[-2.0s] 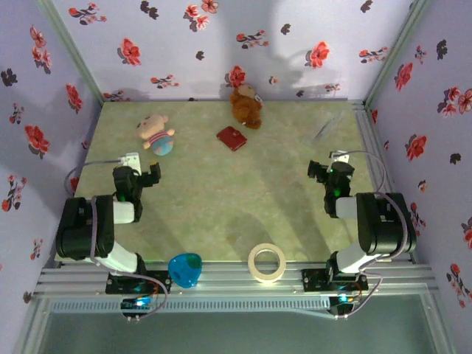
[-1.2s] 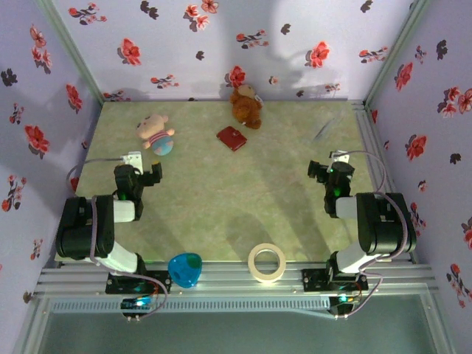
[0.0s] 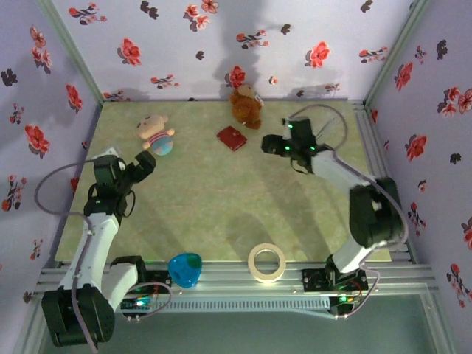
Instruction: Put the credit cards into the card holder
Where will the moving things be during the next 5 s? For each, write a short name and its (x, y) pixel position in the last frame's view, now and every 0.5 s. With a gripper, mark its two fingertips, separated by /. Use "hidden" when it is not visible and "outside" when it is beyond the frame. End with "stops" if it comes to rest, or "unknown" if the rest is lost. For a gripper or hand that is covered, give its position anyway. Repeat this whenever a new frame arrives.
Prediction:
red card holder: (232, 138) (232, 138) (232, 138) (231, 139) (230, 142) (229, 145) (222, 165) (215, 185) (210, 191) (208, 193) (207, 194)
robot's left gripper: (128, 170)/(148, 156) (150, 185)/(167, 170) (156, 191)/(173, 176) (157, 192)/(174, 177) (159, 194)/(175, 178) (164, 196)/(180, 180) (180, 201)/(196, 188) (186, 204)/(198, 194) (189, 205)/(201, 196) (190, 202)/(202, 194) (195, 198)/(205, 193)
robot's right gripper: (267, 143)/(284, 145) (240, 146)/(250, 152) (237, 137)/(244, 144) (238, 139)/(240, 143) (237, 138)/(238, 139) (241, 150)/(241, 150) (222, 185)/(229, 191) (222, 174)/(232, 175) (216, 190)/(223, 190) (215, 197)/(224, 196) (216, 195)/(224, 195)

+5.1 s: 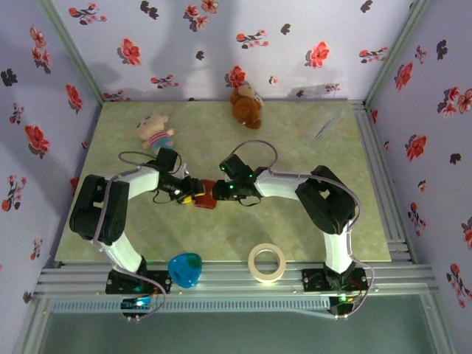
red card holder: (206, 194) (210, 193) (216, 198) (219, 199) (226, 202) (219, 202) (218, 206) (227, 206) (233, 205) stops
robot's left gripper: (196, 198)/(205, 193) (202, 197)/(204, 196) (208, 202)/(209, 201) (209, 201)/(210, 201) (205, 204)/(215, 199) (206, 203)/(216, 199) (203, 203)/(213, 200) (205, 205)/(215, 202) (209, 208)/(219, 205) (213, 208)/(223, 206) (239, 208)/(243, 208)
robot's right gripper: (216, 195)/(223, 195) (216, 194)/(224, 194) (215, 200)/(226, 197) (238, 193)/(238, 193) (236, 193)/(236, 193) (219, 187)/(219, 187) (227, 191)/(227, 191) (257, 194)/(257, 194) (274, 209)/(277, 209) (260, 199)/(275, 198) (259, 194)/(276, 194)

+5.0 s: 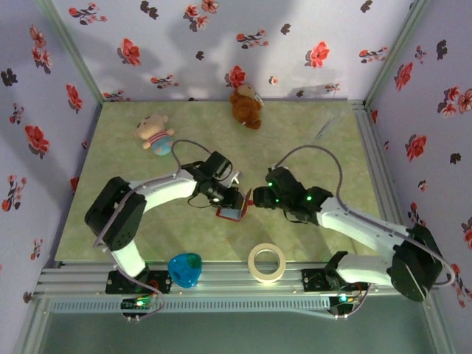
clear plastic card stand: (323, 128) (323, 128) (323, 128) (322, 128) (303, 136) (283, 144) (254, 149) (235, 151) stops
black credit card with chip: (320, 133) (320, 133) (320, 133) (319, 133) (301, 143) (283, 153) (257, 158) (240, 160) stops
black credit card: (330, 123) (330, 123) (330, 123) (328, 123) (305, 128) (281, 132) (247, 137) (226, 139) stops
robot's left gripper: (239, 207)/(243, 207) (248, 214)/(252, 214) (246, 214)/(252, 214) (245, 214)/(251, 214) (239, 214)/(249, 214) (231, 219)/(242, 219) (231, 219)/(242, 220) (231, 221)/(242, 222) (227, 216)/(239, 217) (207, 213)/(219, 213) (211, 210)/(223, 210)
robot's right gripper: (259, 195)/(275, 194) (312, 161)/(325, 169) (334, 132)/(341, 137) (329, 134)/(335, 138) (330, 137)/(330, 137) (302, 155)/(302, 155) (270, 159)/(270, 159) (248, 158)/(253, 156) (255, 174)/(268, 173) (248, 203)/(259, 203) (259, 208)/(261, 208)

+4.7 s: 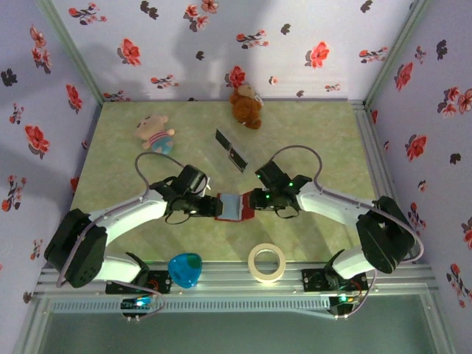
robot's left gripper: (208, 211)/(221, 210) (211, 211)/(223, 210) (203, 212)/(216, 211) (211, 214)/(222, 212) (214, 213)/(218, 212) (216, 211)/(217, 211) (216, 214)/(216, 214) (217, 215)/(217, 215) (214, 218)/(214, 218) stops
robot's right gripper: (254, 203)/(262, 203) (259, 209)/(261, 209) (260, 212)/(261, 212) (258, 212)/(258, 212) (253, 211)/(253, 211) (247, 209)/(258, 208) (240, 206)/(253, 204) (220, 206)/(229, 205) (246, 209)/(251, 209) (246, 206)/(253, 205) (240, 171)/(253, 162)

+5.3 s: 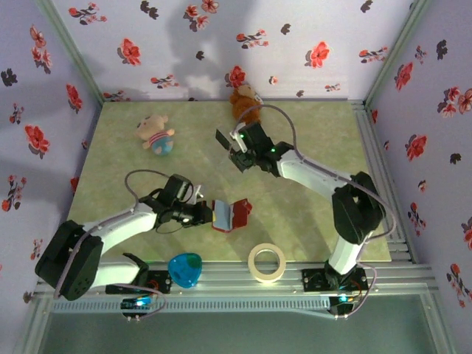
robot's right gripper: (239, 157)/(254, 146) (241, 157)/(252, 147) (249, 152)/(252, 149) (249, 155)/(262, 146) (246, 151)/(259, 149) (237, 167)/(250, 164) (234, 167)/(249, 158) (239, 166)/(249, 157) (244, 159)/(254, 152) (246, 157)/(253, 152) (248, 155)/(251, 152)

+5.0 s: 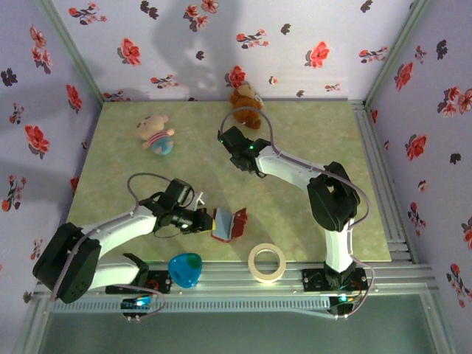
red card holder: (229, 224) (230, 226) (231, 224) (232, 223) (234, 223) (235, 223) (236, 224) (237, 224) (240, 224) stops
black credit card with chip: (240, 160) (239, 161) (245, 169) (235, 214) (246, 227) (243, 229) (243, 227) (243, 224) stops
robot's left gripper: (214, 228)/(214, 228) (215, 229)/(216, 229) (217, 228)/(217, 228) (218, 227)/(218, 227) (216, 229)/(216, 229) (217, 229)/(217, 229) (217, 230)/(217, 230) (218, 230)/(219, 230) (220, 230)/(221, 230) stops
robot's right gripper: (248, 155)/(251, 152) (247, 153)/(247, 152) (248, 161)/(248, 161) (242, 214)/(242, 214) (252, 227)/(252, 227) (250, 229)/(250, 229) (249, 227)/(250, 228) (252, 227)/(254, 227) stops

